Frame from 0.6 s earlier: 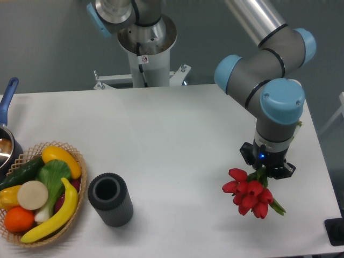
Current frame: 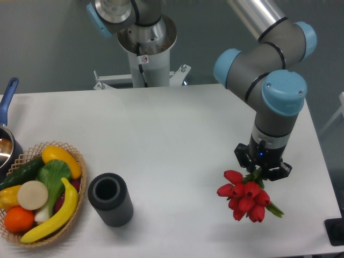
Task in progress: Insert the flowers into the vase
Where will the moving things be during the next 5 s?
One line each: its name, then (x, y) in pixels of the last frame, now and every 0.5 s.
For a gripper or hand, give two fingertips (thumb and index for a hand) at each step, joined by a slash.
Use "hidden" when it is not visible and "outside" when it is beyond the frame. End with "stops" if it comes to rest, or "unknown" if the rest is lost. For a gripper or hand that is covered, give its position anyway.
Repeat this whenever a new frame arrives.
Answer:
red tulip bouquet: (249, 191) (219, 203) (188, 215) (142, 194) (98, 164) (74, 154) (74, 149) (84, 156) (88, 170) (89, 177) (92, 174)
gripper: (257, 178)/(256, 178) (232, 193)/(231, 193) (187, 214)/(186, 214) (138, 202)/(136, 200) (98, 181)/(95, 178) (79, 172)/(77, 169) (79, 166)/(77, 163) (90, 172)/(88, 170) (94, 184)/(90, 177) (102, 199)/(88, 174) (106, 197)/(89, 168)

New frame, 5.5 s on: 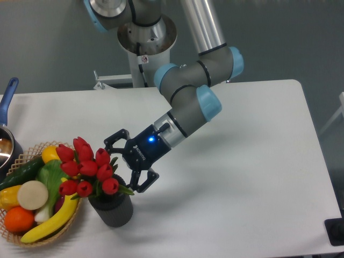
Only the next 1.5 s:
red tulip bouquet: (91, 173) (91, 173) (91, 173) (113, 138)
dark gray ribbed vase: (111, 200) (111, 200) (111, 200) (127, 167)
human hand: outside outside (93, 246)/(131, 228) (112, 193)/(145, 182)
gripper: (117, 194)/(98, 165) (144, 185)/(122, 158) (208, 182)/(179, 163) (255, 175)/(225, 162)

